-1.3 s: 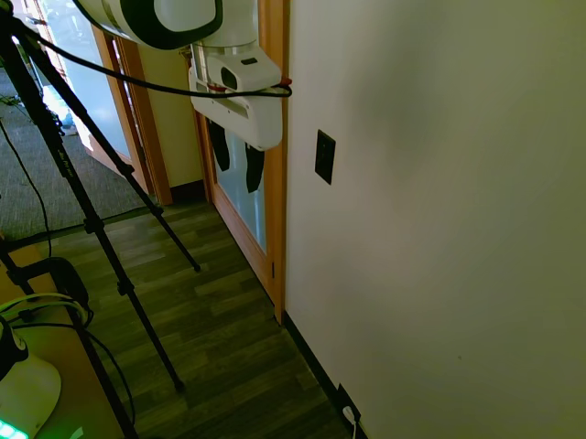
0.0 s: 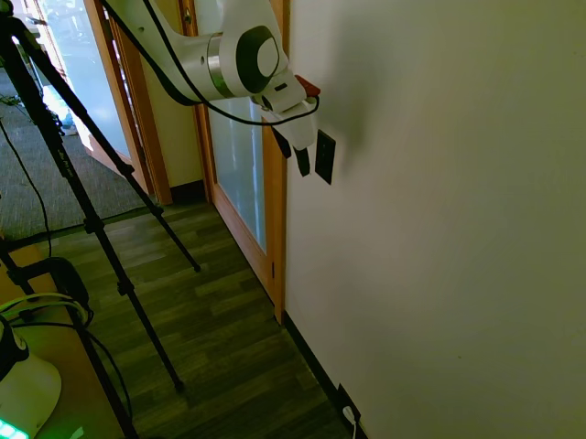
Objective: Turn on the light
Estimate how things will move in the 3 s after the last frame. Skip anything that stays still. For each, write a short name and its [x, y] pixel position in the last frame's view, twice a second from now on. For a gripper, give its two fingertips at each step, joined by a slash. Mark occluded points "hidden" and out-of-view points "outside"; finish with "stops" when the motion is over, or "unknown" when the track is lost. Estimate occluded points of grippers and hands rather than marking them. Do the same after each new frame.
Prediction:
robot gripper: [287, 157]/[304, 177] [300, 157]/[316, 175] [304, 158]/[320, 176] [309, 160]/[323, 177] [313, 172]/[318, 177] [311, 158]/[315, 161] [309, 147]/[312, 147]

